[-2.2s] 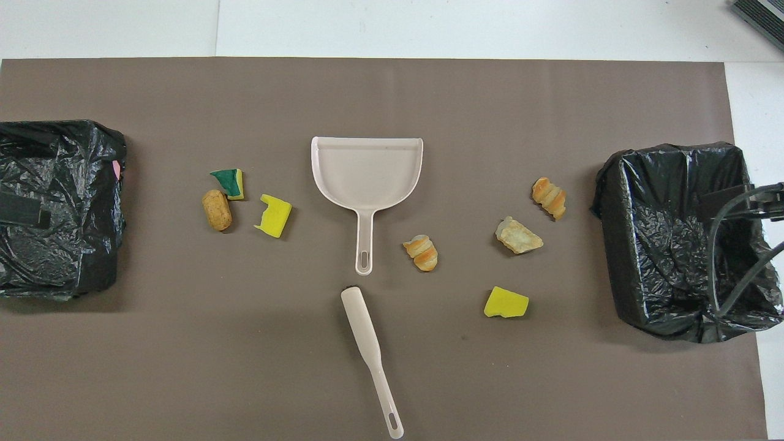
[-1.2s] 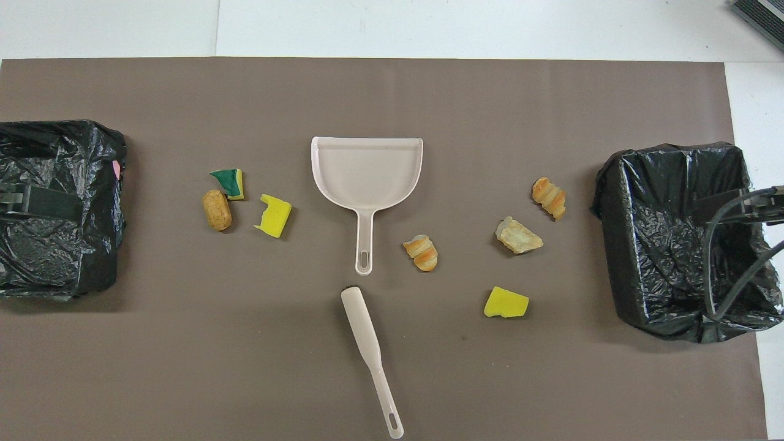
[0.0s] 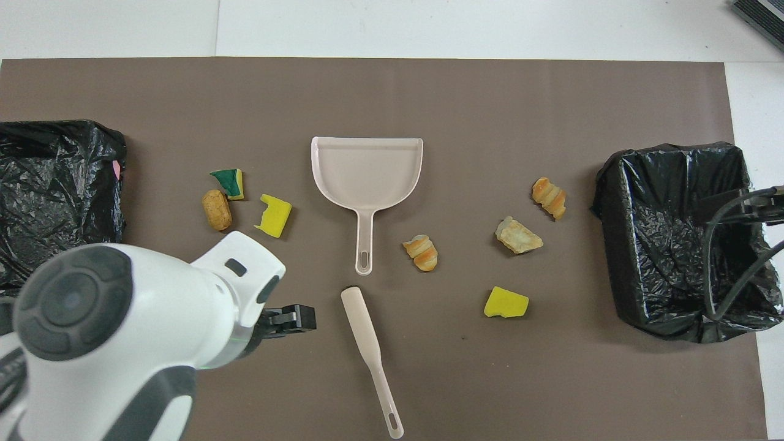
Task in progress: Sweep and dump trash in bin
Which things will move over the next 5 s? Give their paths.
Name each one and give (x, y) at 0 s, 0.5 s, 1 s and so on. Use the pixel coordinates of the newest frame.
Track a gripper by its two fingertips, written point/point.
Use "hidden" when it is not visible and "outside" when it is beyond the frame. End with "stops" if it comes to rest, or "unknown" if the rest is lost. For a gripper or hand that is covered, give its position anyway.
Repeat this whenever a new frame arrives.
beige hand brush: (369, 350) (369, 350) (369, 350) (369, 350) (369, 350) (354, 343) (292, 319) (196, 257) (129, 181) (137, 182) (159, 196)
robot's left gripper: (297, 323)/(236, 334) (383, 365)/(332, 380) (404, 371)/(359, 388) (409, 389)/(364, 405) (407, 396)/(373, 407) (384, 403)/(371, 406) (315, 387)/(299, 389) (201, 327)/(184, 327) (116, 248)/(100, 246) (131, 231)/(117, 229) (148, 252)/(134, 250)
robot's right gripper: (766, 218)/(698, 219) (765, 219)/(697, 220) (764, 221)/(697, 221) (765, 221)/(697, 222) (765, 221)/(697, 222) (764, 222)/(697, 223) (686, 231)/(627, 235) (541, 227)/(487, 225) (460, 229)/(408, 226) (397, 236)/(355, 238) (384, 232)/(350, 234)

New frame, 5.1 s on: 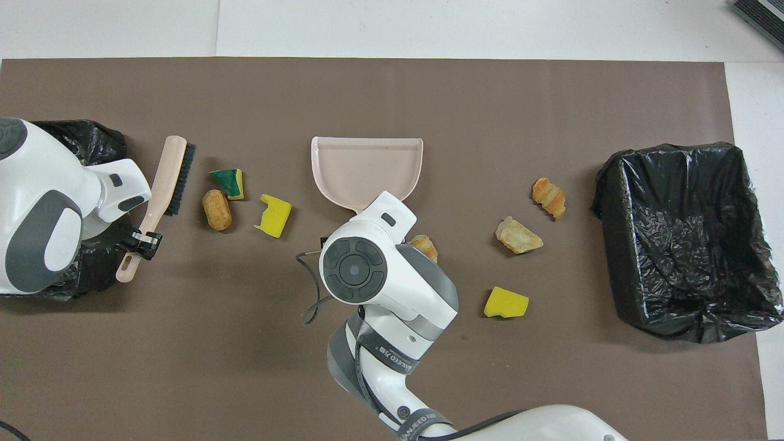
beige hand brush: (163, 198) (161, 200) (157, 199) (156, 201) (166, 209) (204, 224) (240, 234) (281, 262) (244, 240) (218, 226) (208, 226)
beige dustpan: (366, 180) (366, 179) (369, 175) (378, 186) (370, 212) (362, 232) (353, 233) (347, 232) stops
brown potato-shaped piece: (217, 209) (217, 209) (217, 209) (217, 209) (218, 210) (233, 215) (266, 223) (323, 249) stops
small yellow-green sponge scrap: (229, 183) (229, 183) (229, 183) (229, 183) (230, 181) (239, 168) (263, 167) (299, 197) (271, 225) (261, 216) (256, 212)
notched yellow-green sponge scrap: (274, 216) (274, 216) (274, 216) (274, 216) (274, 216) (276, 216) (292, 218) (343, 217) stops
robot's left gripper: (148, 254)/(135, 251) (149, 255)/(135, 253) (149, 254)/(135, 253) (152, 255)/(138, 255) (163, 262)/(149, 262) (195, 278)/(182, 276) (249, 289)/(236, 288) (280, 319)/(266, 318) (238, 297)/(223, 296) (206, 279)/(193, 279) (217, 293)/(204, 293)
robot's right gripper: (382, 234)/(349, 236) (376, 242)/(352, 244) (385, 233)/(369, 236) (425, 236)/(411, 246) (443, 232)/(437, 247) (431, 226)/(430, 242) (422, 225)/(421, 241) stops

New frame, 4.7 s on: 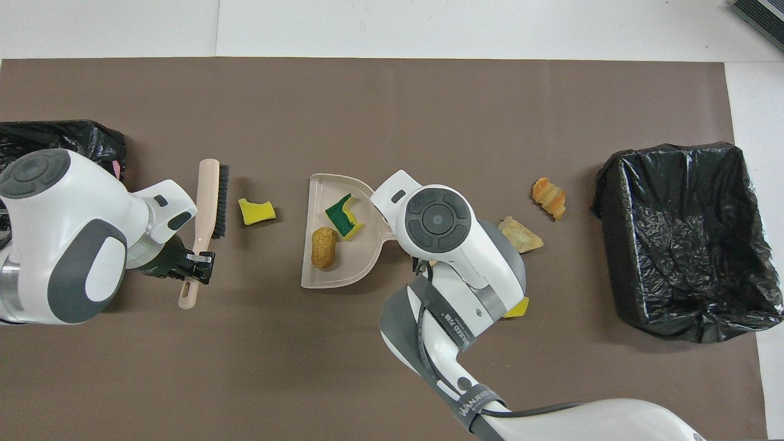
beige hand brush: (206, 222) (209, 228) (240, 249) (268, 262) (248, 244) (229, 231) (273, 265) (336, 309) (368, 339) stops
beige dustpan: (347, 232) (347, 232) (346, 232) (343, 232) (354, 223) (414, 207) (547, 190) (675, 202) (741, 224) (759, 235) (768, 238)
brown potato-shaped piece: (323, 247) (323, 247) (326, 248) (349, 255) (368, 250) (429, 234) (563, 218) (692, 231) (729, 252) (687, 271) (656, 279)
small yellow-green sponge scrap: (256, 212) (256, 212) (275, 221) (314, 239) (337, 237) (396, 224) (527, 208) (652, 221) (691, 240) (687, 246) (682, 247)
notched yellow-green sponge scrap: (343, 217) (343, 217) (343, 217) (341, 217) (352, 207) (408, 191) (536, 172) (658, 186) (722, 208) (742, 218) (730, 224)
robot's left gripper: (206, 278)/(192, 278) (232, 300)/(219, 300) (288, 333)/(275, 331) (277, 322)/(263, 321) (245, 304)/(230, 304) (226, 297)/(209, 297) (286, 323)/(269, 324) (351, 375)/(336, 376) (386, 401)/(373, 402) (385, 398)/(372, 400) (380, 399)/(367, 401)
robot's right gripper: (418, 225)/(418, 240) (418, 225)/(418, 240) (413, 226)/(413, 241) (413, 226)/(412, 242) (420, 217)/(420, 233) (516, 189)/(517, 206) (658, 165)/(660, 184) outside outside outside outside

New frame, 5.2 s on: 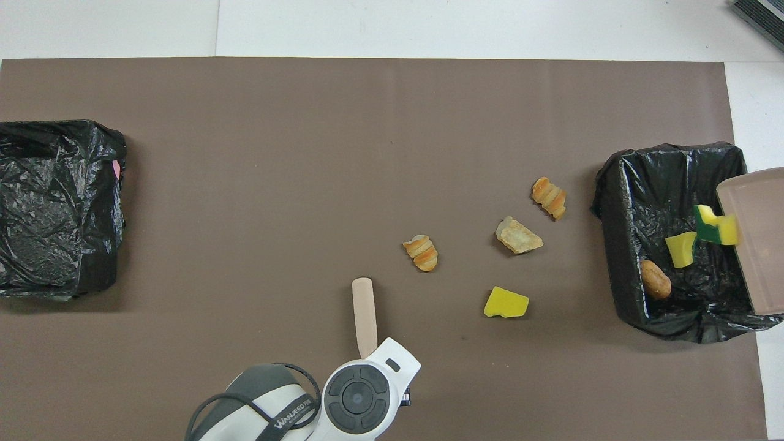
beige dustpan: (774, 239) (777, 239) (704, 215) (630, 187) (549, 155) (453, 151) (395, 154) (379, 152) stops
small yellow-green sponge scrap: (681, 247) (698, 246) (698, 246) (698, 246) hidden (697, 246) stops
robot's left gripper: (379, 399)/(366, 400) (380, 395)/(364, 397) (382, 392)/(359, 395) (390, 362)/(342, 373) (344, 288)/(294, 305) (271, 214)/(221, 235) (228, 143)/(177, 166) (229, 135)/(177, 156) (258, 122)/(207, 141) (342, 146)/(292, 152) (375, 177)/(328, 175)
robot's right gripper: outside outside outside (733, 210)/(722, 228) (612, 215)/(594, 224) (485, 216)/(467, 219) (403, 217)/(387, 218) (395, 201)/(357, 201) (415, 216)/(363, 216) (432, 294)/(380, 294) (411, 358)/(361, 358)

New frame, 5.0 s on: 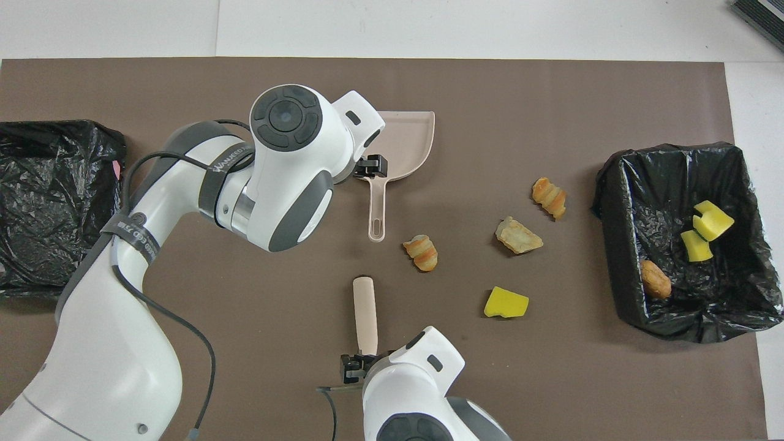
beige hand brush: (368, 344) (368, 344) (368, 344) (372, 343) (377, 341) (420, 324) (493, 292) (564, 244) (558, 229) (486, 251) (428, 266)
beige dustpan: (379, 151) (379, 151) (379, 151) (355, 138) (327, 124) (268, 117) (240, 145) (249, 188) (283, 214) (304, 237) (329, 247)
small striped croissant: (421, 252) (421, 252) (421, 252) (421, 252) (421, 252) (421, 252) (421, 252) (421, 252) (421, 252) (421, 252) (381, 267)
small striped croissant: (549, 197) (549, 197) (549, 197) (549, 197) (549, 197) (549, 197) (549, 197) (549, 197) (523, 208) (456, 235) (399, 247)
pale bread chunk: (518, 235) (518, 235) (518, 235) (518, 235) (518, 235) (518, 235) (518, 235) (518, 235) (504, 245) (467, 270) (415, 286)
robot's left gripper: (371, 173)/(324, 172) (398, 205)/(354, 198) (394, 206)/(349, 198) (375, 204)/(361, 200) (300, 179)/(286, 170) (193, 161)/(182, 147) (146, 186)/(143, 169) (198, 212)/(197, 195) (214, 238)/(212, 222) (235, 257)/(232, 242) (266, 269)/(263, 253)
robot's right gripper: (414, 355)/(363, 354) (394, 381)/(349, 382) (395, 380)/(359, 381) (386, 378)/(366, 379) (383, 377)/(369, 377) (438, 357)/(424, 356) (531, 312)/(516, 312) (595, 259)/(581, 261) (581, 254)/(569, 257) (505, 288)/(493, 292) (445, 304)/(432, 306)

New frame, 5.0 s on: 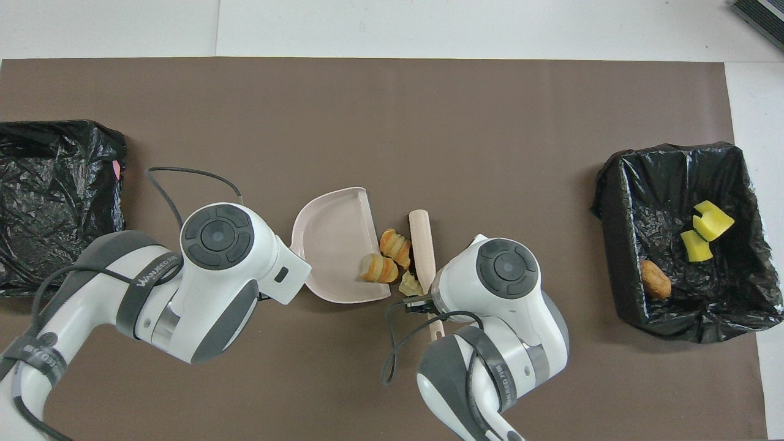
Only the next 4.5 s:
beige hand brush: (425, 267) (376, 267) (421, 273) (483, 316) (499, 342) (510, 362) (478, 347) (394, 302) (373, 294) (417, 292)
beige dustpan: (331, 247) (336, 249) (333, 246) (331, 244) (331, 244) (331, 244) (331, 244) (331, 244) (329, 240) (323, 214)
small striped croissant: (379, 268) (341, 274) (335, 270) (332, 268) (332, 268) (332, 268) (332, 268) (328, 267) (320, 260) (317, 238)
small striped croissant: (396, 247) (339, 236) (330, 229) (327, 228) (327, 228) (327, 228) (327, 228) (326, 226) (322, 218) (312, 194)
pale bread chunk: (413, 287) hidden (402, 269) (399, 266) (399, 266) (399, 266) (396, 264) (358, 246) (341, 230) (333, 205)
yellow sponge wedge: hidden (506, 303) hidden hidden hidden (502, 301) (464, 290) (376, 269) (351, 259) (358, 233)
robot's left gripper: (268, 269)/(265, 254) (275, 272)/(272, 256) (267, 268)/(264, 253) (267, 269)/(264, 253) (267, 269)/(264, 253) (267, 269)/(264, 253) (267, 269)/(264, 253) (267, 269)/(263, 253) (270, 269)/(265, 254) (266, 253)/(259, 239)
robot's right gripper: (441, 305)/(428, 307) (370, 299)/(357, 299) (430, 300)/(416, 300) (484, 351)/(470, 345) (525, 402)/(511, 394) (502, 400)/(489, 394) (446, 362)/(433, 360) (387, 343)/(374, 344) (384, 339)/(370, 340) (442, 328)/(428, 329)

